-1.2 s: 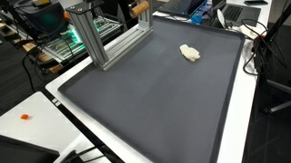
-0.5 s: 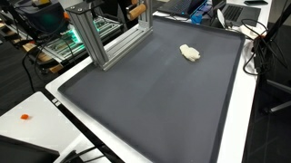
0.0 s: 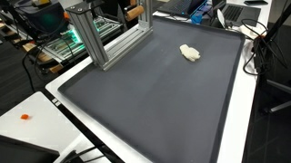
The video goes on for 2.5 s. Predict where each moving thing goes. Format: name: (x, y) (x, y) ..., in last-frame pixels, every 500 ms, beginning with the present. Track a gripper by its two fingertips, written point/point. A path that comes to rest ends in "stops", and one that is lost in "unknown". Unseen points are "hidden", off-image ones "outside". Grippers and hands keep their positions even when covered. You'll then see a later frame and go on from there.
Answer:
robot gripper: outside outside outside (166, 6)/(186, 3) (167, 9)/(188, 7) (170, 12)/(189, 12)

